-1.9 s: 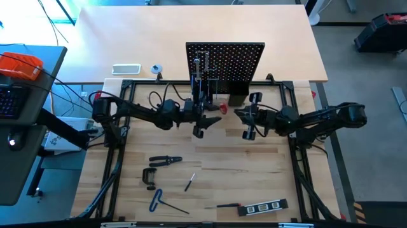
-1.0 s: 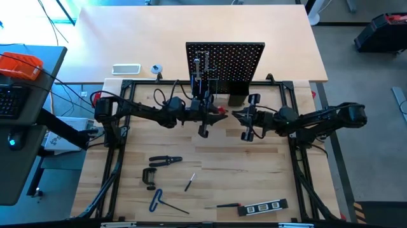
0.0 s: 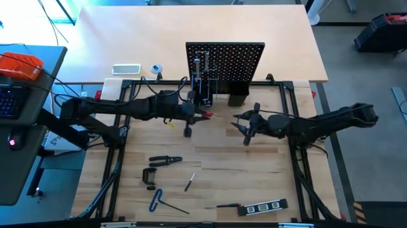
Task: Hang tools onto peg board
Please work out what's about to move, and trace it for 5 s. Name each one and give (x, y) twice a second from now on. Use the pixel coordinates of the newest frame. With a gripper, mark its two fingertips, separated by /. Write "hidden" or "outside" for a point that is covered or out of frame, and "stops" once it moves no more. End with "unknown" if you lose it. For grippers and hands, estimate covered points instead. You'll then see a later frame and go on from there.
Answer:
red-handled screwdriver: (210, 115) (211, 122) (211, 123) (212, 125) (212, 125) (212, 124) (221, 114) (239, 96) (244, 84) (238, 85) (237, 89)
robot's left gripper: (210, 115)/(210, 117) (207, 122)/(207, 124) (207, 124)/(206, 126) (208, 125)/(207, 126) (208, 125)/(208, 126) (208, 125)/(208, 126) (204, 113)/(204, 122) (192, 107)/(192, 117) (195, 119)/(194, 128) (195, 123)/(194, 132) (190, 128)/(189, 137)
robot's right gripper: (231, 123)/(232, 117) (220, 123)/(222, 116) (209, 125)/(210, 118) (208, 126)/(209, 122) (209, 126)/(210, 122) (209, 124)/(209, 122) (217, 114)/(218, 113) (240, 100)/(241, 98) (245, 85)/(246, 84) (239, 86)/(240, 84) (237, 91)/(240, 88)

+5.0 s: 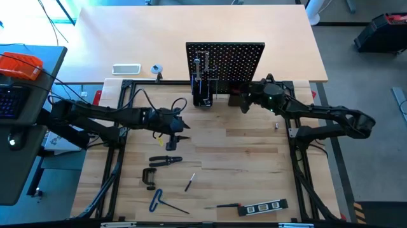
black C-clamp: (149, 179) (149, 179) (149, 179) (149, 179) (149, 178) (150, 178) (152, 179) (151, 177) (150, 175) (152, 171) (164, 160)
black wire stripper pliers: (165, 161) (165, 161) (165, 161) (165, 161) (165, 161) (165, 161) (165, 161) (165, 161) (165, 161) (166, 159) (169, 151)
blue T-handle hex key: (163, 202) (163, 202) (163, 202) (163, 202) (163, 202) (166, 205) (169, 208) stops
robot's left gripper: (190, 128)/(189, 137) (181, 134)/(179, 143) (172, 154)/(170, 163) (149, 168)/(148, 177) (150, 166)/(150, 174) (150, 169)/(150, 172) (160, 158)/(160, 158) (158, 181)/(157, 186) (158, 181)/(156, 194) (157, 176)/(157, 184) (170, 166)/(170, 171)
robot's right gripper: (237, 91)/(240, 88) (237, 94)/(241, 89) (233, 129)/(233, 122) (228, 147)/(227, 140) (223, 151)/(222, 143) (223, 151)/(222, 144) (223, 153)/(222, 146) stops

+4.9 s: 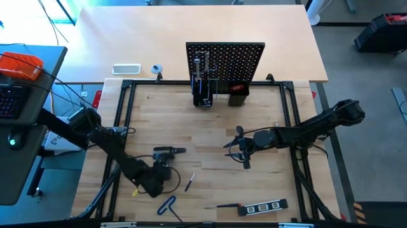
black C-clamp: (162, 162) (176, 152) (180, 129) (185, 106) (187, 94) (190, 89) (191, 87) (189, 85) stops
robot's left gripper: (168, 169)/(167, 174) (185, 159)/(184, 164) (195, 137)/(195, 141) (192, 111)/(192, 115) (192, 99)/(192, 104) (195, 96)/(195, 100) (195, 92)/(195, 96) (192, 90)/(193, 96) (191, 91)/(191, 97) (190, 93)/(190, 100) (189, 93)/(189, 101)

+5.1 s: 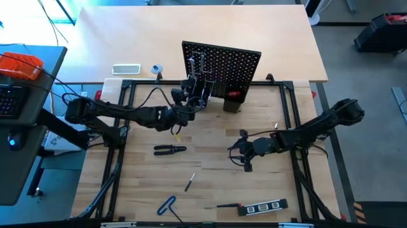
black wire stripper pliers: (170, 149) (170, 149) (170, 149) (170, 149) (170, 149) (170, 149) (170, 149) (170, 149) (179, 151) (188, 152) (190, 156)
robot's left gripper: (189, 94)/(189, 102) (184, 95)/(186, 103) (181, 107)/(183, 116) (179, 128)/(179, 137) (175, 139)/(175, 148) (169, 142)/(169, 151) (164, 146)/(163, 156) (161, 150)/(160, 157) (165, 154)/(164, 156) (181, 153)/(181, 155) (183, 156)/(182, 158)
robot's right gripper: (228, 157)/(227, 150) (230, 148)/(231, 141) (234, 136)/(236, 129) (228, 127)/(231, 121) (230, 114)/(233, 109) (232, 108)/(236, 103) (233, 106)/(236, 101) (228, 117)/(231, 112) (226, 127)/(228, 121) (226, 140)/(228, 133) (225, 154)/(225, 146)

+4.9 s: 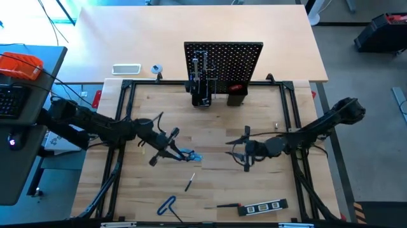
black wire stripper pliers: (189, 155) (194, 160) (203, 162) (207, 160) (209, 159) (211, 159) (220, 146) (221, 125) (218, 109) (215, 104) (216, 101)
robot's left gripper: (183, 157)/(182, 160) (188, 162)/(186, 163) (197, 164)/(195, 165) (200, 161)/(198, 163) (202, 159)/(200, 161) (203, 157)/(203, 157) (204, 148)/(202, 150) (197, 150)/(194, 154) (197, 157)/(191, 165) stops
robot's right gripper: (225, 152)/(225, 144) (219, 158)/(218, 149) (216, 165)/(213, 157) (215, 169)/(212, 160) (213, 165)/(212, 160) (212, 163)/(212, 163) (213, 150)/(213, 150) (215, 120)/(215, 120) (214, 108)/(214, 108) (207, 106)/(207, 106) (209, 101)/(209, 101)

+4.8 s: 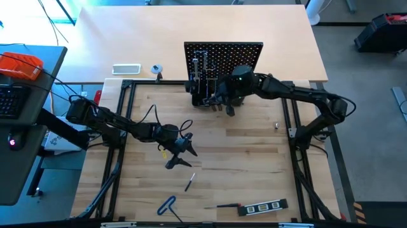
black wire stripper pliers: (216, 101) (215, 100) (215, 98) (215, 98) (215, 99) (214, 97) (214, 95) stops
robot's left gripper: (197, 157)/(192, 166) (197, 156)/(192, 166) (197, 156)/(192, 165) (197, 156)/(192, 165) (197, 156)/(192, 165) (197, 155)/(192, 165) (197, 155)/(192, 165) (197, 155)/(192, 165) (195, 155)/(191, 165) (194, 156)/(189, 165) (189, 163)/(184, 172)
robot's right gripper: (209, 101)/(209, 101) (208, 100)/(208, 100) (208, 98)/(208, 98) (209, 95)/(209, 95) (210, 96)/(210, 96) (210, 92)/(210, 92) (208, 91)/(208, 91) (208, 89)/(208, 88) (210, 90)/(211, 85) (215, 89)/(215, 83) (219, 102)/(219, 95)

